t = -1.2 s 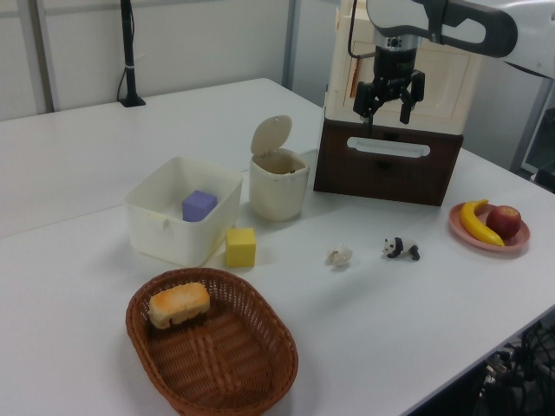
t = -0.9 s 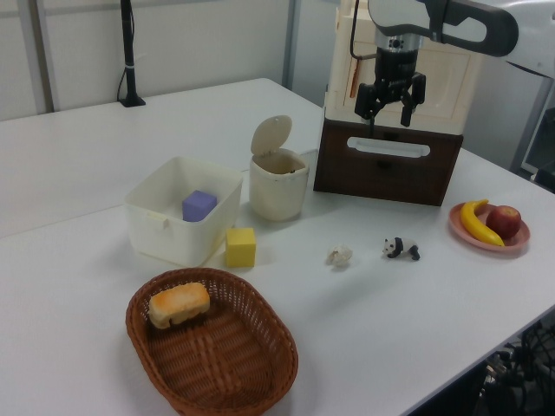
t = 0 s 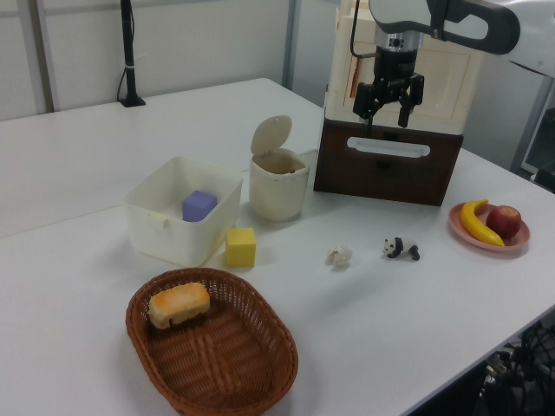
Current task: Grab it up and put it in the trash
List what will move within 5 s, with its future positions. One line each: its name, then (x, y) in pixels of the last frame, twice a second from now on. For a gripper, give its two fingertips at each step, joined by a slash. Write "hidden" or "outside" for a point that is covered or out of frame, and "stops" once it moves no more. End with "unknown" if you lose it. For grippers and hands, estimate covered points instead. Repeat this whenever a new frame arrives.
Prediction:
crumpled white paper ball: (339, 256) (339, 256) (339, 256) (339, 256) (339, 256) (339, 256) (339, 256) (339, 256) (339, 256) (339, 253) (330, 214)
gripper: (401, 127)/(367, 135) (401, 127)/(367, 135) (404, 127)/(371, 134) (406, 126)/(374, 134) (410, 127)/(379, 136) (404, 140)/(379, 151) (388, 178)/(366, 191) (372, 217)/(354, 232) (346, 239)/(328, 255) (342, 252)/(335, 258) (329, 213)/(327, 215)

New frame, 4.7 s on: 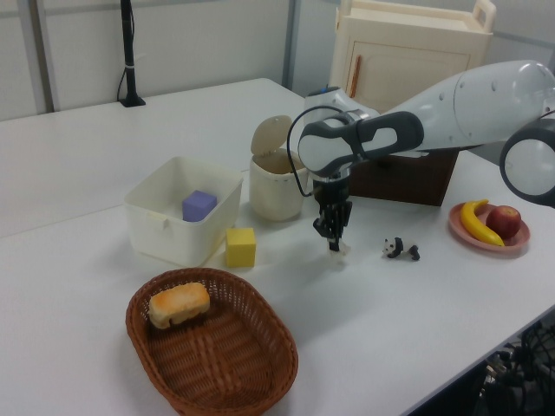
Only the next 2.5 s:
crumpled white paper ball: (338, 250) (326, 193) hidden hidden hidden hidden
gripper: (338, 249)/(336, 251) (322, 183)/(320, 184) (298, 146)/(295, 147) (303, 142)/(277, 149) (343, 142)/(310, 149) (372, 146)/(338, 154)

